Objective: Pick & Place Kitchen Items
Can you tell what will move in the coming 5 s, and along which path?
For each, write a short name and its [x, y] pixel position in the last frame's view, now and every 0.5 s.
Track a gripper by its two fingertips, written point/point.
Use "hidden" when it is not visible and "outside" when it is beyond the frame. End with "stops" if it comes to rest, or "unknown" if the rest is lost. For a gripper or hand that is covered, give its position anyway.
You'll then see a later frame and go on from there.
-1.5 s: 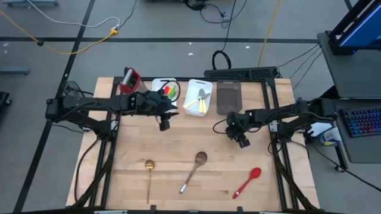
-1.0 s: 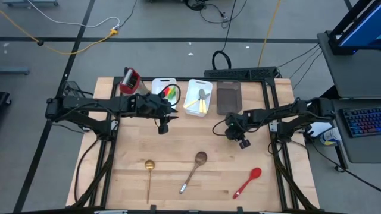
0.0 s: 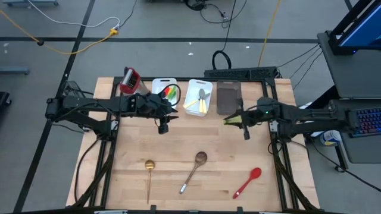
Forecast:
green spoon: [236, 119] [233, 111] [231, 103] [229, 99] stops
gold spoon: [149, 177] [149, 177] [149, 177] [149, 177] [149, 177] [149, 177] [149, 177] [149, 177] [149, 177] [149, 177] [156, 163]
robot's left gripper: [178, 112]/[179, 117] [178, 112]/[179, 117] [178, 112]/[179, 117] [178, 112]/[179, 117] [178, 112]/[179, 117] [169, 119]/[171, 122] [159, 143]/[162, 145] [147, 176]/[151, 177] [146, 177]/[151, 178] [145, 178]/[150, 179] [151, 173]/[152, 173]
robot's right gripper: [225, 122]/[225, 120] [219, 105]/[219, 103] [218, 101]/[218, 99] [216, 103]/[216, 100] [214, 104]/[215, 98] [209, 115]/[210, 108] [209, 120]/[209, 113] stops

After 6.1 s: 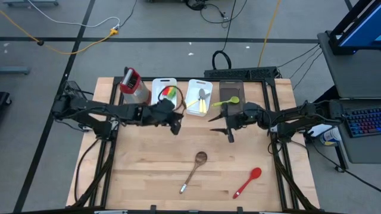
gold spoon: [182, 112] [197, 102] [200, 103] [200, 104] [201, 105] [212, 103] [225, 98] [232, 100] [235, 103] [231, 101] [230, 98]
robot's left gripper: [183, 116]/[183, 116] [198, 104]/[198, 105] [201, 106]/[201, 106] [201, 106]/[201, 107] [200, 106]/[201, 108] [197, 99]/[198, 102] stops
robot's right gripper: [210, 128]/[208, 121] [201, 116]/[202, 109] [196, 111]/[197, 107] [196, 110]/[196, 109] [202, 108]/[203, 108] [217, 106]/[217, 105] [230, 103]/[230, 102] [234, 111]/[234, 111] [236, 112]/[236, 112] [233, 103]/[234, 104] [231, 101]/[234, 100]

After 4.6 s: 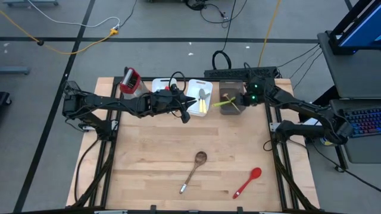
red spoon: [249, 181] [249, 181] [249, 181] [249, 181] [249, 181] [249, 181] [249, 181] [249, 181] [245, 175] [238, 162] [229, 142]
robot's right gripper: [231, 101]/[232, 101] [231, 101]/[233, 100] [226, 114]/[226, 109] [230, 146]/[226, 140] [238, 174]/[234, 169] [243, 182]/[239, 176] [246, 190]/[242, 184] [243, 185]/[242, 182] [240, 184]/[239, 183] [235, 167]/[234, 166] [224, 142]/[224, 141]

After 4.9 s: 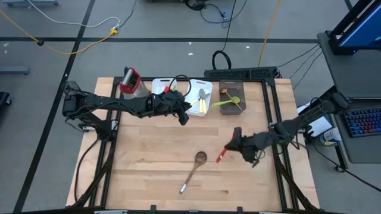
red spoon: [229, 146] [228, 126] [229, 109] [230, 104] [230, 100] [228, 96] stops
robot's left gripper: [191, 104]/[192, 106] [191, 104]/[192, 106] [193, 101]/[195, 103] [194, 101]/[195, 103] [194, 101]/[195, 103] [194, 101]/[195, 103] [194, 101]/[195, 103] [196, 110]/[196, 112] [196, 127]/[196, 130] [192, 151]/[193, 157] [194, 164]/[195, 171]
robot's right gripper: [226, 148]/[226, 147] [223, 125]/[222, 124] [223, 111]/[223, 109] [223, 104]/[223, 103] [224, 101]/[223, 99] [225, 97]/[225, 93] [224, 94]/[225, 90] [222, 105]/[223, 99] [221, 114]/[221, 105] [221, 119]/[219, 110] [221, 121]/[219, 111]

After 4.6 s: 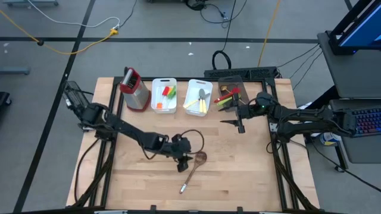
wooden spoon: [195, 168] [194, 168] [191, 166] [188, 160] [189, 153] [200, 136] [202, 121] [209, 108] [218, 96] [222, 93] [221, 94]
robot's left gripper: [191, 152]/[193, 159] [195, 165]/[196, 173] [186, 162]/[187, 169] [178, 159]/[178, 163] [180, 149]/[180, 150] [192, 131]/[192, 132] [193, 119]/[194, 120] [201, 109]/[202, 110] [213, 98]/[213, 99] [218, 99]/[219, 100] [218, 98]/[218, 100]
robot's right gripper: [221, 120]/[219, 110] [221, 121]/[219, 111] [221, 121]/[219, 112] [221, 121]/[219, 112] [221, 123]/[219, 116] [219, 129]/[217, 122] [218, 126]/[217, 118] [218, 124]/[218, 116] [217, 116]/[220, 109] [210, 110]/[213, 104] [210, 105]/[211, 103]

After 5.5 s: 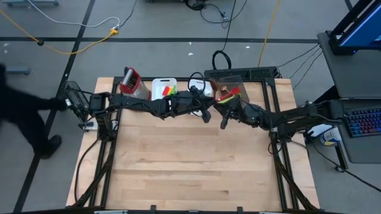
wooden spoon: [215, 96] [223, 87] [234, 90] [239, 96] [239, 100] stops
robot's left gripper: [214, 97]/[215, 99] [209, 94]/[212, 98] [206, 93]/[209, 98] [206, 93]/[209, 98] [206, 93]/[209, 98] [206, 93]/[209, 98] [193, 94]/[193, 94] [172, 84]/[172, 85] [149, 90]/[149, 90] [141, 98]/[141, 98] [142, 101]/[142, 101]
robot's right gripper: [213, 105]/[214, 104] [227, 100]/[228, 100] [240, 107]/[241, 107] [241, 112]/[242, 112] [242, 110]/[243, 110] [237, 102]/[239, 101] [239, 102]/[239, 101] [245, 99]/[245, 99] [250, 99]/[250, 99] [253, 102]/[253, 102] [251, 103]/[251, 103]

